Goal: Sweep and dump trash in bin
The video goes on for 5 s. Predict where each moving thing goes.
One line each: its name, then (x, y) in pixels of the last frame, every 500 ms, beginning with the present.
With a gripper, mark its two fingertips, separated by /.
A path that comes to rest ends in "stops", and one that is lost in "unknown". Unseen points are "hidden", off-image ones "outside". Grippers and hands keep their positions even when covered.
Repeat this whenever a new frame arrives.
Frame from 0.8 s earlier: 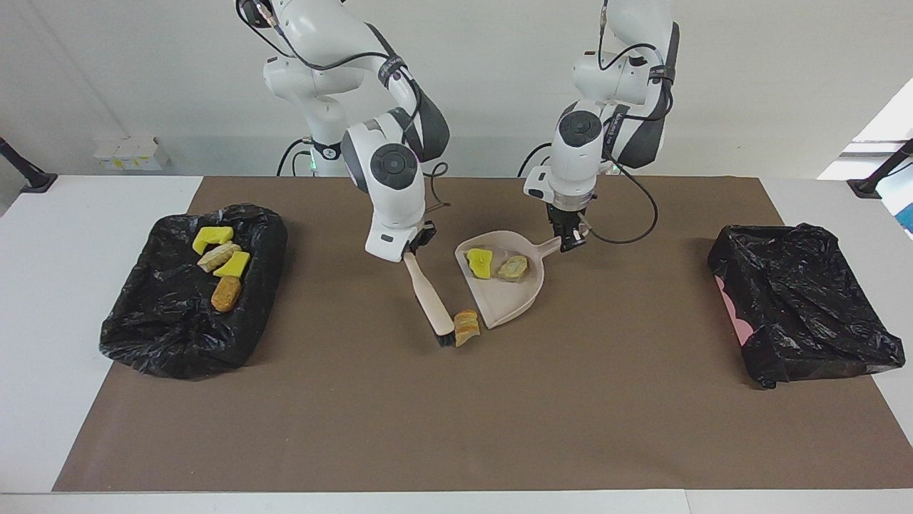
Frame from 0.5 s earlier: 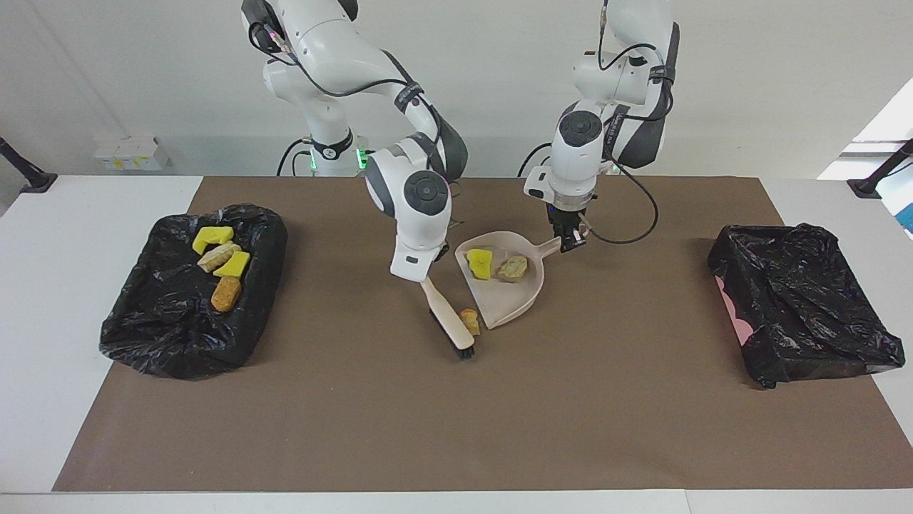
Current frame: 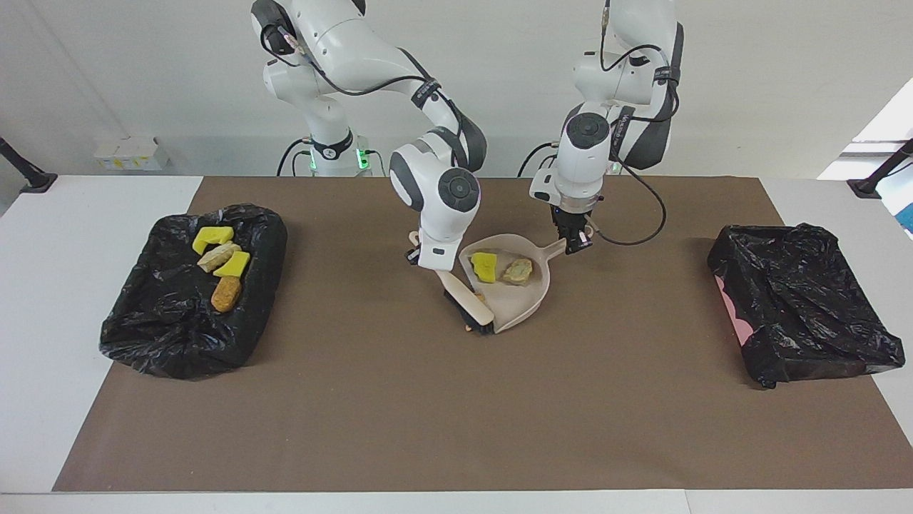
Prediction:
beige hand brush: (459, 296) (467, 283) (465, 274) (463, 266) (492, 250) (509, 235) (509, 228) stops
beige dustpan: (509, 278) (511, 280) (518, 285) (549, 292) (616, 285) (714, 268) (804, 264) (858, 267) (873, 264) (866, 258) (855, 253)
yellow and green sponge: (484, 266) (487, 261) (495, 262) (523, 267) (586, 260) (676, 245) (758, 244) (804, 252) (806, 261) (796, 266) (790, 267)
pale bread piece: (518, 270) (520, 268) (527, 270) (557, 277) (623, 271) (718, 252) (804, 246) (847, 251) (831, 281) (814, 302) (815, 302)
golden pastry piece: (481, 303) (494, 293) (509, 290) (539, 297) (604, 292) (703, 274) (792, 272) (841, 279) (830, 276) (799, 277) (775, 285)
robot's left gripper: (563, 243)/(569, 253) (564, 244)/(570, 254) (565, 245)/(572, 254) (596, 255)/(603, 264) (681, 246)/(690, 256) (782, 224)/(794, 234) (861, 203)/(877, 212) outside outside outside outside
robot's right gripper: (424, 259)/(432, 253) (454, 235)/(463, 229) (428, 234)/(438, 229) (440, 223)/(451, 220) (479, 208)/(489, 207) (502, 191)/(511, 190) (496, 195)/(516, 194) (482, 188)/(518, 188) (434, 200)/(475, 194) (364, 206)/(408, 196) (292, 199)/(342, 193)

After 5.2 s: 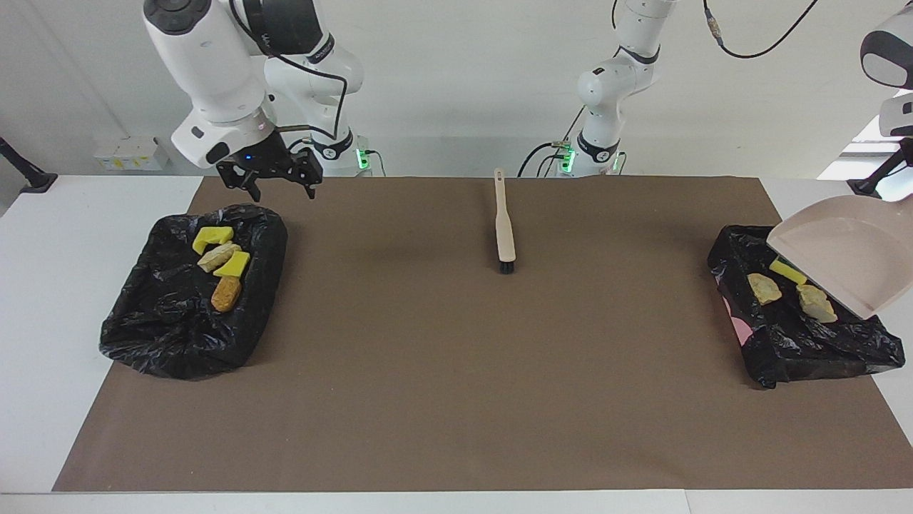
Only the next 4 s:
beige dustpan: (850, 251) (770, 289) (668, 328) (566, 349) (525, 355) (512, 350) stops
robot's left gripper: outside (806, 218)/(823, 226) (675, 251)/(692, 254) (553, 280)/(567, 281) (520, 287)/(533, 289) (503, 286)/(518, 287) (505, 279)/(540, 280) (613, 237)/(658, 242) (706, 184)/(757, 188)
robot's right gripper: (259, 198)/(310, 196) (217, 183)/(269, 183) stops

